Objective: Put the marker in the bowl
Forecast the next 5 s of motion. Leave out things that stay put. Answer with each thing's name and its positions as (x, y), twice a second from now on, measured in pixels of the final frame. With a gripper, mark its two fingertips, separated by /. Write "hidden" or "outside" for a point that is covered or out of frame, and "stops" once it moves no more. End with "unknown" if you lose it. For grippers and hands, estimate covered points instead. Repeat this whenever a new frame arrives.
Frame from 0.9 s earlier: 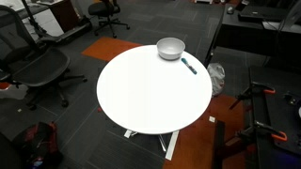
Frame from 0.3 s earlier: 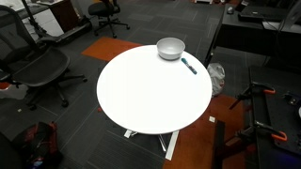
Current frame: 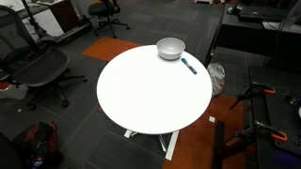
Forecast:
gripper: outside/(234, 13) (230, 11)/(220, 21) (223, 29)/(212, 37) (212, 41)/(200, 48) (203, 49)/(191, 55) (198, 56)/(186, 61) (197, 59)/(186, 64) (196, 60)/(184, 66) (193, 64)/(186, 67) (190, 65)/(187, 67) (190, 64)/(187, 65)

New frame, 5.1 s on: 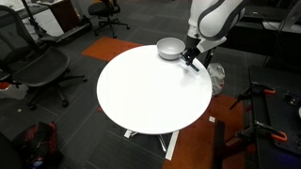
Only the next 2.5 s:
teal marker: (190, 63) (194, 54) (190, 40) (180, 31) (176, 34) (170, 48)
gripper: (191, 63)/(188, 64) (195, 53)/(193, 54) (190, 40)/(188, 41) (181, 30)/(178, 32) (175, 34)/(173, 35) (174, 36)/(170, 38)

